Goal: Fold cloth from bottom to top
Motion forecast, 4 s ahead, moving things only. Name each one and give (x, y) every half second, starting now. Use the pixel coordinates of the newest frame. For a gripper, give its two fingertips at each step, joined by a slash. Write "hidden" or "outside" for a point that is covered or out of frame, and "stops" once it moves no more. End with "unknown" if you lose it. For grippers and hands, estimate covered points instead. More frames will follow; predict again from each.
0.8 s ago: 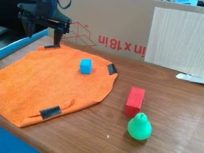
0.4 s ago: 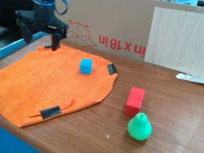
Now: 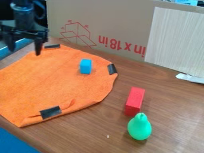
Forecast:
orange cloth with black tape: (53, 83) (53, 83) (53, 83) (53, 83) (53, 83) (53, 83) (57, 82) (65, 80) (74, 77)
black robot gripper: (12, 51)/(38, 56) (0, 60)/(16, 63) (0, 79)/(4, 83) (0, 82)/(1, 85) (0, 84)/(0, 87) outside (6, 63)/(11, 63) (34, 58)/(39, 58) (76, 54)/(80, 55)

